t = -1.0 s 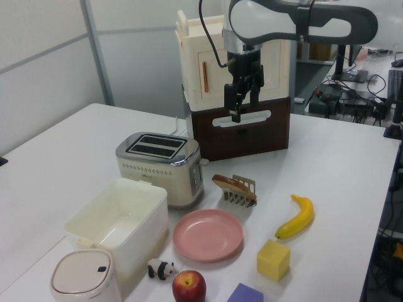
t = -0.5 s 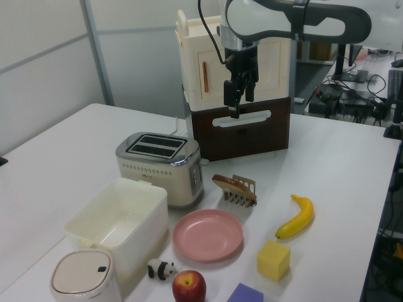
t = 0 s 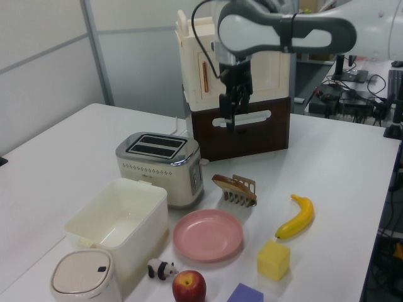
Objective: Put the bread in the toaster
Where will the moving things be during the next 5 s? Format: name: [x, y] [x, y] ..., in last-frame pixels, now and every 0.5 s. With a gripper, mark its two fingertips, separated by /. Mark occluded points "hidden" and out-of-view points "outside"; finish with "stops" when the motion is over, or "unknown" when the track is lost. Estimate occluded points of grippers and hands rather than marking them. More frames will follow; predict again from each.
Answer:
slice of bread: [235, 189] [235, 189] [235, 189] [235, 189] [235, 189] [235, 190] [233, 188] [230, 175] [228, 147] [211, 128] [189, 120]
gripper: [245, 114]/[231, 129] [241, 131]/[229, 148] [240, 149]/[229, 168] [236, 155]/[225, 174] [231, 165]/[221, 186] [232, 174]/[225, 189] [228, 181]/[227, 184] [228, 165]/[227, 167] [229, 135]/[227, 137] [216, 115]/[214, 116] [193, 111]/[191, 113]

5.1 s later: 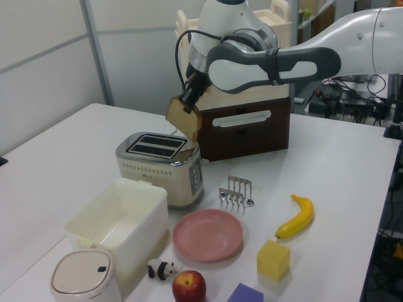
slice of bread: [184, 118] [174, 113] [165, 116] [162, 125] [158, 129] [159, 135] [157, 138] [151, 148] [147, 154] stops
gripper: [189, 109]/[187, 111] [180, 104]/[178, 106] [171, 107]/[169, 109] [168, 118]/[167, 119] [165, 118]/[163, 120] [166, 128]/[164, 129] [166, 129]/[164, 131] [172, 121]/[159, 135] [181, 114]/[164, 131] [223, 106]/[206, 125] [244, 102]/[227, 120]

